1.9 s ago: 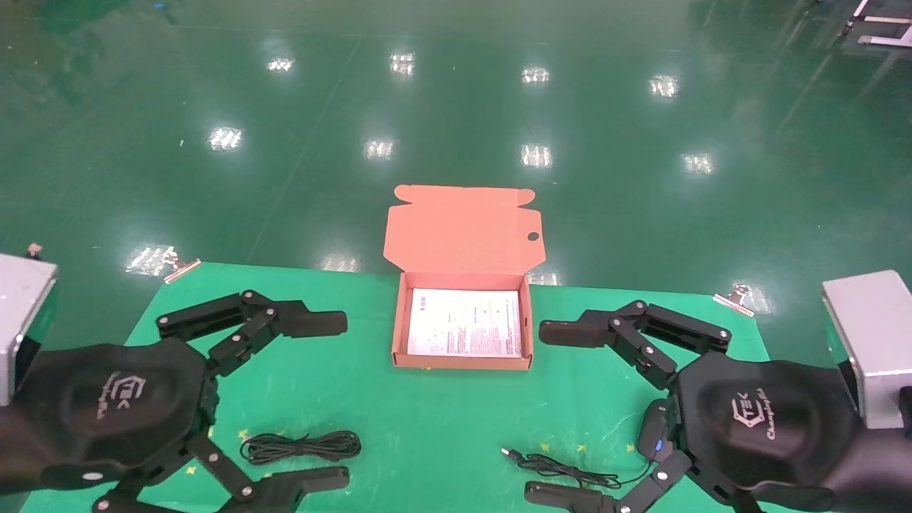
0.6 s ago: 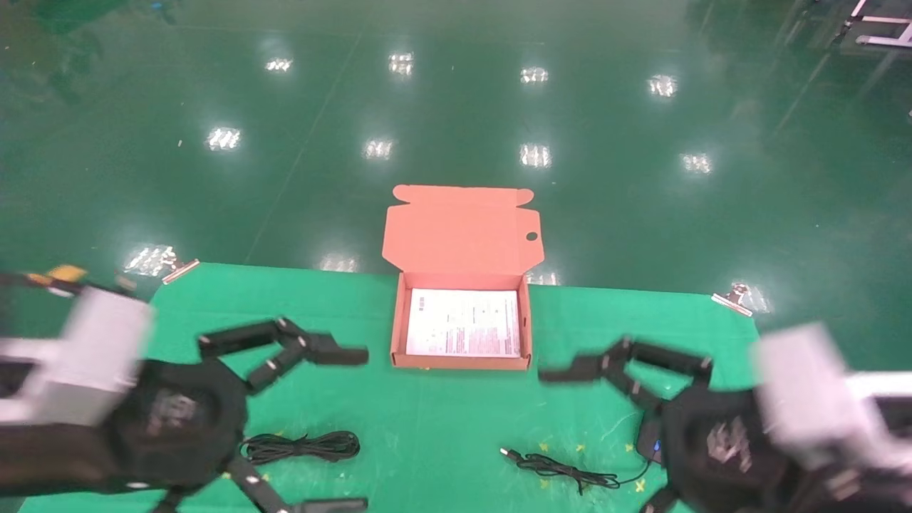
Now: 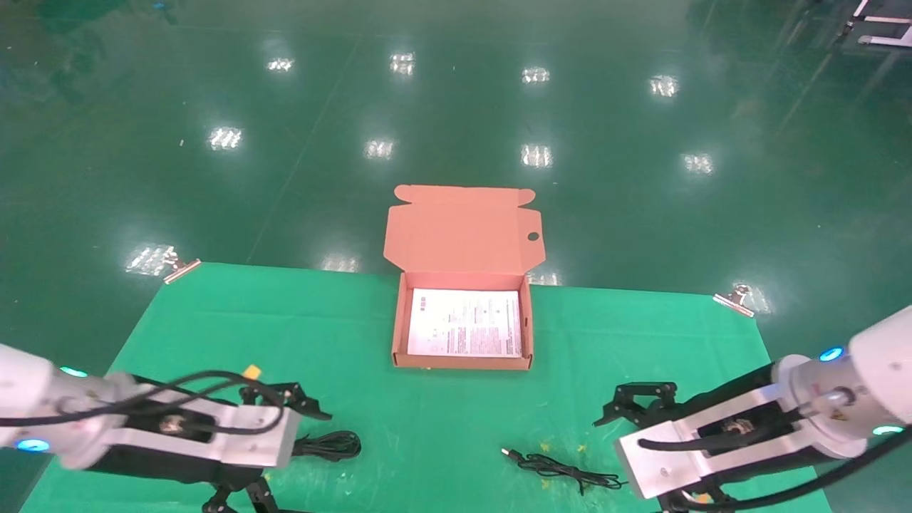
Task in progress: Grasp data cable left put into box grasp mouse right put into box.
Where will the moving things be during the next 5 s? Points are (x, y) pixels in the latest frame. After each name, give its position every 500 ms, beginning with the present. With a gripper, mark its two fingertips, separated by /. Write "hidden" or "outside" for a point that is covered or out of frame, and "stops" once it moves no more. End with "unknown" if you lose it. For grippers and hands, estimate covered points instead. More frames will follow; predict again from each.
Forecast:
black coiled data cable: (301, 447) (301, 447) (301, 447) (301, 447) (301, 447) (303, 449) (304, 450) (293, 437) (295, 308) (320, 183) (311, 152)
black wired mouse: (660, 429) (660, 429) (660, 429) (660, 429) (660, 429) (660, 429) (660, 429) (658, 427) (608, 337) (506, 217) (456, 188)
robot's left gripper: (312, 501)/(328, 427) (305, 483)/(312, 421) (302, 480)/(301, 424) (303, 486)/(300, 432) (305, 483)/(302, 434) (307, 477)/(305, 441) (308, 468)/(307, 451) (304, 455)/(303, 447) (289, 354)/(289, 347) (313, 218)/(312, 210) (309, 162)/(307, 153)
robot's right gripper: outside/(607, 442) (653, 509)/(629, 443) (628, 512)/(612, 448) (598, 505)/(587, 445) (594, 502)/(584, 447) (591, 494)/(584, 455) (587, 483)/(584, 466) (587, 469)/(586, 465) (611, 325)/(611, 322) (527, 141)/(528, 138) (475, 86)/(476, 82)

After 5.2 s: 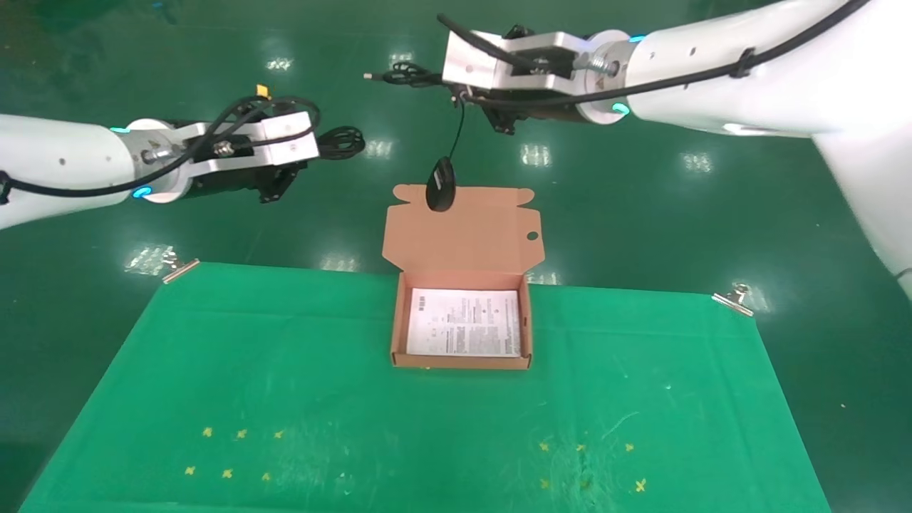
black coiled data cable: (304, 148) (286, 153) (269, 158) (252, 162) (252, 162) (252, 162) (278, 182) (383, 238) (456, 281) (465, 302) (464, 305)
black wired mouse: (442, 185) (437, 225) (433, 265) (429, 305) (449, 321) (442, 322) (446, 323) (440, 328) stops
robot's left gripper: (292, 163)/(290, 155) (246, 175)/(244, 167) (243, 177)/(240, 170) (243, 177)/(240, 170) (243, 177)/(240, 170) (243, 177)/(240, 170) (261, 192)/(259, 184) (363, 240)/(362, 234) (444, 280)/(443, 273) (457, 299)/(458, 292) (455, 301)/(455, 292)
robot's right gripper: (463, 89)/(464, 86) (448, 139)/(448, 136) (435, 186)/(436, 183) (442, 235)/(442, 232) (466, 278)/(466, 276) (468, 295)/(468, 293) (478, 299)/(479, 295) (550, 274)/(556, 254) (625, 289)/(639, 244) (645, 301)/(665, 246) (646, 301)/(666, 246)

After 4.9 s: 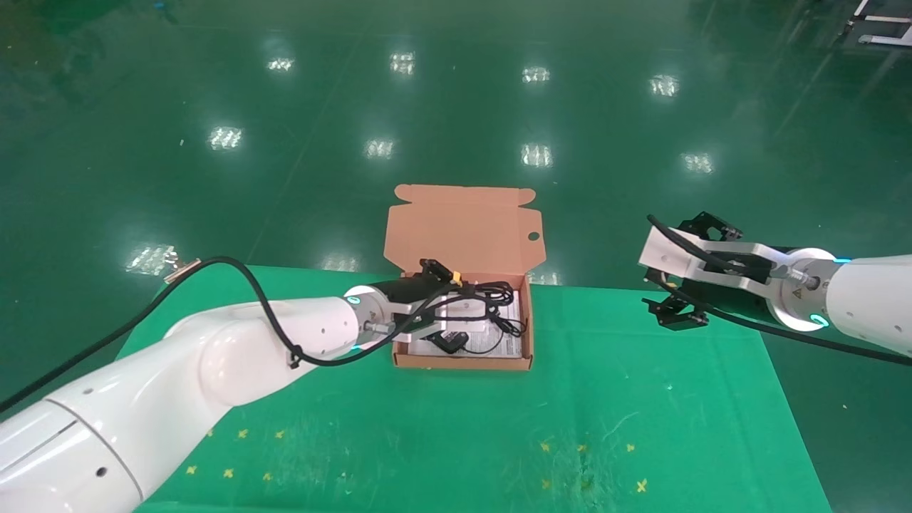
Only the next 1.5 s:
black coiled data cable: (466, 301) (458, 317) stops
robot's left gripper: (455, 301)/(456, 294) (446, 277)/(446, 260) (430, 262)/(424, 223) (426, 316)/(409, 265)
robot's right gripper: (646, 301)/(666, 246) (648, 290)/(667, 234) (647, 290)/(662, 232) (607, 365)/(624, 308)

